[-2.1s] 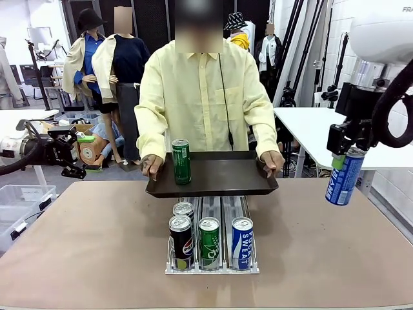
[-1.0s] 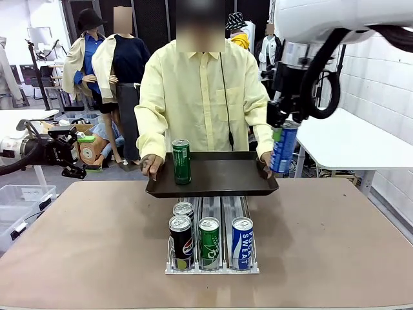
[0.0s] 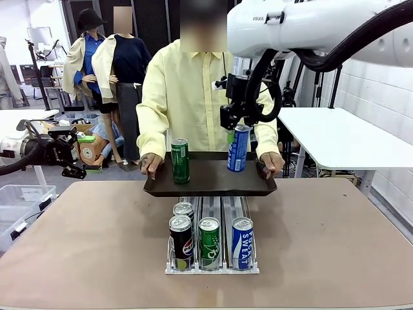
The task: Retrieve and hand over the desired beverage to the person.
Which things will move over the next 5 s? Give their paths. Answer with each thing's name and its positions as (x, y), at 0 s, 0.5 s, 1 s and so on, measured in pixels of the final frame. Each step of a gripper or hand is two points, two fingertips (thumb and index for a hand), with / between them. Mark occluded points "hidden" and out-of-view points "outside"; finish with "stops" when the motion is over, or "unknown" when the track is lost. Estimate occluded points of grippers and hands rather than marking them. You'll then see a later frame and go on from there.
blue Pocari Sweat can: (239, 149) (232, 158) (231, 163) (231, 166) (231, 167) (231, 168) (231, 168) (231, 168) (231, 168) (232, 167) (232, 157)
green soda can: (180, 161) (181, 161) (181, 162) (181, 162) (182, 162) (182, 163) (182, 163) (182, 163) (182, 163) (183, 162) (184, 153)
dark brown serving tray: (210, 174) (211, 174) (211, 174) (211, 174) (211, 175) (211, 175) (212, 175) (212, 175) (212, 175) (213, 174) (212, 165)
hand on the left: (151, 171)/(154, 179) (151, 171)/(154, 179) (151, 172)/(154, 179) (152, 172)/(154, 179) (152, 171)/(155, 179) (153, 172)/(155, 180) (153, 172)/(155, 180) (153, 172)/(156, 180) (153, 172)/(156, 180) (154, 171)/(156, 179) (154, 162)/(157, 170)
robot's right gripper: (246, 137)/(232, 140) (238, 147)/(224, 150) (238, 153)/(224, 155) (237, 155)/(224, 158) (237, 156)/(224, 159) (237, 157)/(224, 160) (240, 154)/(221, 157) (243, 146)/(220, 150) (246, 139)/(223, 144) stops

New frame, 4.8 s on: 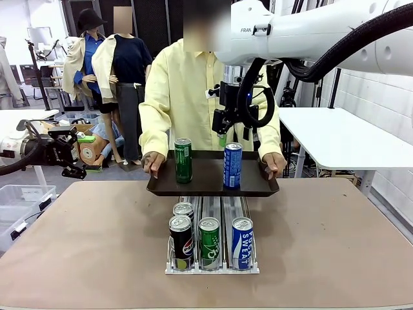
blue Pocari Sweat can: (232, 165) (230, 145) (236, 122) (276, 105) (299, 101) (310, 103) (321, 107) (332, 114) (336, 116) stops
green soda can: (183, 161) (184, 140) (195, 120) (245, 107) (284, 105) (307, 107) (325, 112) (338, 119) (341, 121) stops
dark brown serving tray: (213, 173) (212, 152) (220, 132) (248, 116) (288, 113) (307, 116) (322, 120) (327, 125) stops
hand on the left: (154, 170)/(157, 178) (155, 150)/(157, 158) (169, 129)/(170, 136) (225, 118)/(225, 124) (273, 116)/(272, 122) (305, 118)/(303, 123) (329, 122)/(326, 126) (339, 128)/(336, 132) (338, 129)/(337, 133) (315, 134)/(313, 140) (286, 146)/(282, 154)
hand on the right: (274, 170)/(270, 179) (268, 150)/(265, 158) (269, 128)/(266, 136) (276, 103)/(277, 109) (300, 100)/(301, 106) (302, 103)/(303, 108) (311, 107)/(314, 111) (322, 114)/(325, 118) (323, 114)/(324, 118) (319, 111)/(318, 115) outside
robot's right gripper: (246, 139)/(223, 145) (246, 138)/(222, 143) (257, 127)/(231, 121) (280, 147)/(259, 131) (307, 159)/(295, 135) (316, 164)/(314, 139) (320, 165)/(323, 138) stops

